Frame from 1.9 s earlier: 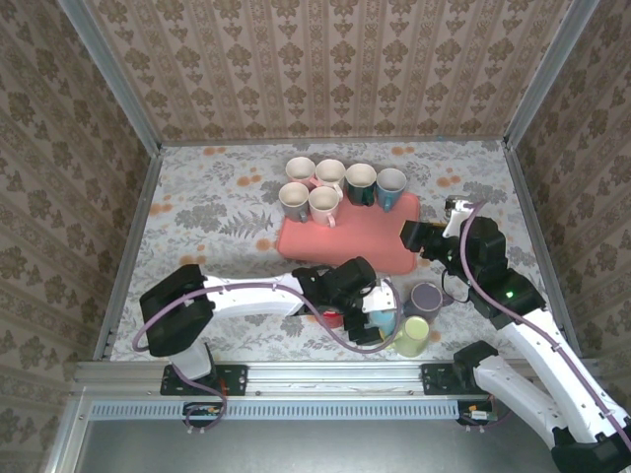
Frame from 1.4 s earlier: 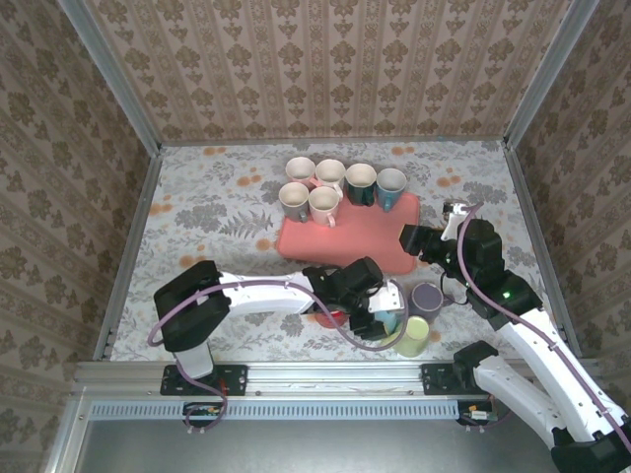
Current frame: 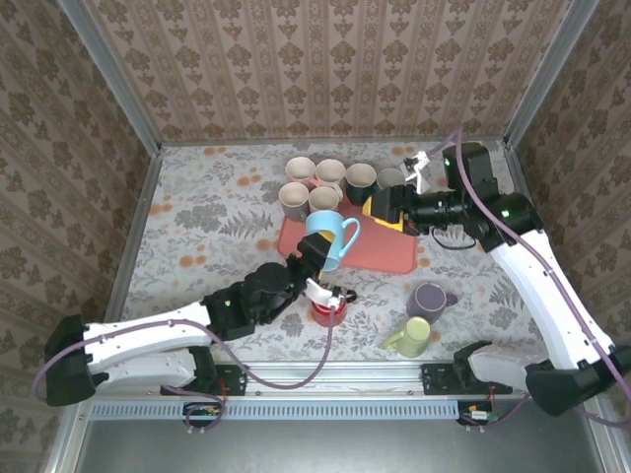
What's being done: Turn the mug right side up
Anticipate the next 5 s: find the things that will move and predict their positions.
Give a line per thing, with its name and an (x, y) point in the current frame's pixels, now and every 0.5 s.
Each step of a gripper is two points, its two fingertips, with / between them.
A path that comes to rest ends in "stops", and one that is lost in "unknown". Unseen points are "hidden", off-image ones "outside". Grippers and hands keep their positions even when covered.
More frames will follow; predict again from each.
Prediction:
light blue mug: (328, 237) (317, 256) (311, 265) (319, 246) (358, 221) (364, 214) (358, 216) (358, 212) stops
robot's left gripper: (330, 239)/(325, 255) (314, 258)/(310, 272) (309, 268)/(305, 282) (309, 260)/(304, 284) (297, 230)/(304, 266) (271, 229)/(300, 263) (277, 236)/(304, 271) (285, 243)/(308, 280) (288, 245)/(310, 282) (293, 248)/(312, 285) (310, 258)/(323, 298)
robot's right gripper: (365, 210)/(376, 218) (341, 238)/(351, 248) (326, 259)/(328, 261) (333, 246)/(335, 248) (377, 230)/(380, 229) (372, 226)/(376, 224) (361, 232)/(365, 231) (361, 227)/(365, 226) (357, 222)/(362, 222) (352, 213)/(374, 211) (370, 210)/(395, 208)

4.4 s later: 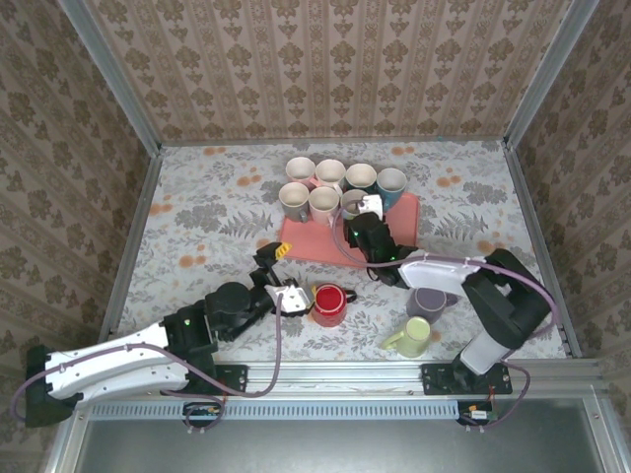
light green mug: (410, 336) (410, 336) (410, 336) (410, 336) (410, 336) (410, 336) (409, 334) (400, 314) (357, 265) (294, 230) (260, 224)
robot's left gripper: (292, 247)/(312, 284) (301, 255)/(316, 293) (358, 278)/(363, 320) (412, 296)/(415, 335) (409, 316)/(415, 345) (406, 319)/(413, 347) (410, 318)/(419, 346) (397, 311)/(405, 336) (351, 241)/(367, 261) (271, 227)/(289, 235) (245, 230)/(255, 230)
robot's right gripper: (352, 218)/(370, 217) (366, 213)/(391, 211) (407, 210)/(433, 213) (434, 209)/(463, 216) (443, 210)/(474, 217) (444, 213)/(475, 219) (445, 215)/(477, 222) (446, 215)/(478, 222) (441, 212)/(473, 216) (367, 223)/(387, 219) (308, 235)/(321, 236)

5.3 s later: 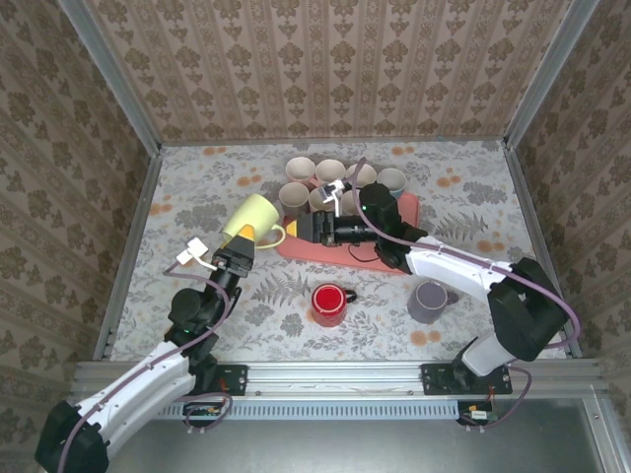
light green mug: (252, 221) (255, 222) (258, 224) (268, 225) (290, 227) (362, 211) (382, 214) (389, 221) (387, 216) stops
robot's left gripper: (241, 229)/(247, 227) (244, 230)/(247, 227) (243, 235)/(245, 231) (241, 241)/(250, 235) (234, 240)/(256, 236) (230, 215)/(269, 226) (232, 224)/(269, 238) (237, 226)/(273, 242) (240, 227)/(276, 245) stops
robot's right gripper: (288, 230)/(297, 233) (272, 238)/(275, 240) (271, 239)/(272, 240) (286, 234)/(288, 235) (306, 237)/(308, 237) (371, 225)/(375, 224) (414, 228)/(418, 226) (398, 241)/(402, 241) (391, 237)/(395, 237) (385, 232)/(396, 232) (383, 227)/(403, 226)

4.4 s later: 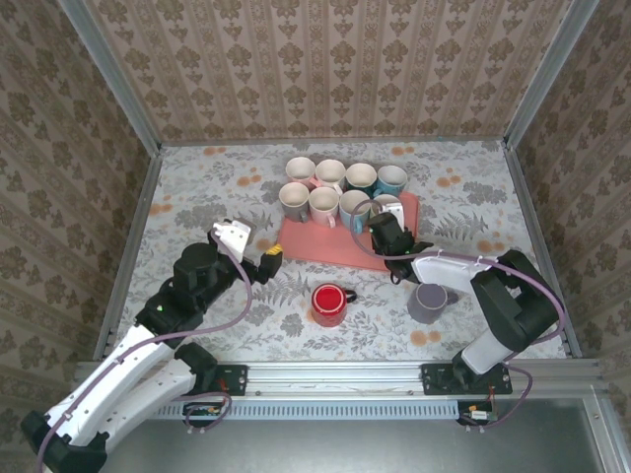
red mug: (330, 305) (330, 305) (330, 305) (330, 305) (330, 305) (333, 304) (325, 285) (313, 270) (307, 266) (312, 264) (320, 260)
robot's left gripper: (241, 227)/(277, 245) (243, 227)/(278, 246) (274, 242)/(302, 270) (310, 273)/(327, 308) (317, 282)/(331, 316) (323, 289)/(336, 318) (319, 275)/(328, 301) (303, 250)/(307, 276) (299, 260)/(306, 283) (294, 258)/(304, 281) (296, 258)/(307, 289)
robot's right gripper: (386, 232)/(395, 231) (383, 227)/(403, 226) (371, 235)/(390, 230) (368, 245)/(389, 239) (371, 249)/(392, 242) (371, 252)/(392, 246) (373, 252)/(392, 246) (357, 247)/(374, 243) (329, 259)/(340, 268) (323, 257)/(326, 262) (332, 257)/(334, 260)

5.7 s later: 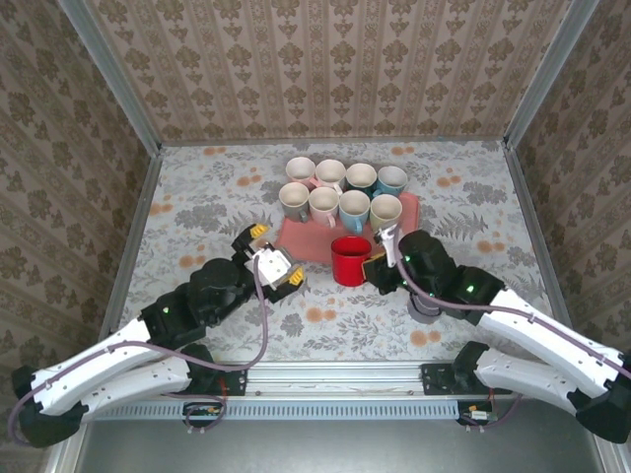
red mug: (351, 261) (328, 257) (324, 247) (322, 240) stops
robot's left gripper: (269, 231)/(298, 266) (247, 229)/(281, 256) (246, 228)/(280, 254) (246, 227)/(281, 254) (247, 228)/(281, 255) (247, 229)/(281, 256) (249, 229)/(282, 256) (261, 234)/(291, 264) (278, 244)/(303, 278) (282, 252)/(304, 287) (286, 255)/(307, 291)
robot's right gripper: (364, 263)/(368, 261) (341, 265)/(345, 261) (329, 255)/(333, 252) (331, 255)/(335, 253) (331, 250)/(336, 248) (330, 249)/(339, 246) (329, 244)/(345, 237) (385, 235)/(411, 234) (404, 268)/(436, 267) (406, 286)/(444, 282) (393, 290)/(431, 297)

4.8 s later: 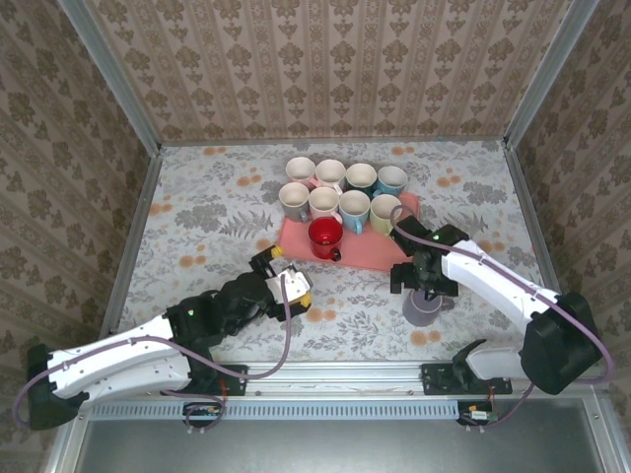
purple mug: (424, 305) (412, 311) (410, 312) (410, 312) (405, 316) (397, 319) (378, 290) (351, 242) (341, 218) (333, 221) (329, 226)
robot's left gripper: (284, 253)/(305, 289) (286, 255)/(307, 291) (287, 256)/(308, 292) (288, 257)/(308, 293) (288, 257)/(308, 293) (288, 257)/(308, 293) (283, 253)/(304, 289) (279, 236)/(307, 262) (314, 240)/(324, 255) (329, 241)/(328, 256) (327, 244)/(326, 252)
robot's right gripper: (402, 289)/(440, 291) (376, 305)/(414, 313) (378, 311)/(413, 294) (394, 307)/(431, 295) (386, 315)/(417, 308) (383, 319)/(412, 311) (357, 297)/(383, 298) (349, 232)/(363, 247) (349, 206)/(350, 225) (342, 213)/(339, 230) (337, 218)/(335, 235)

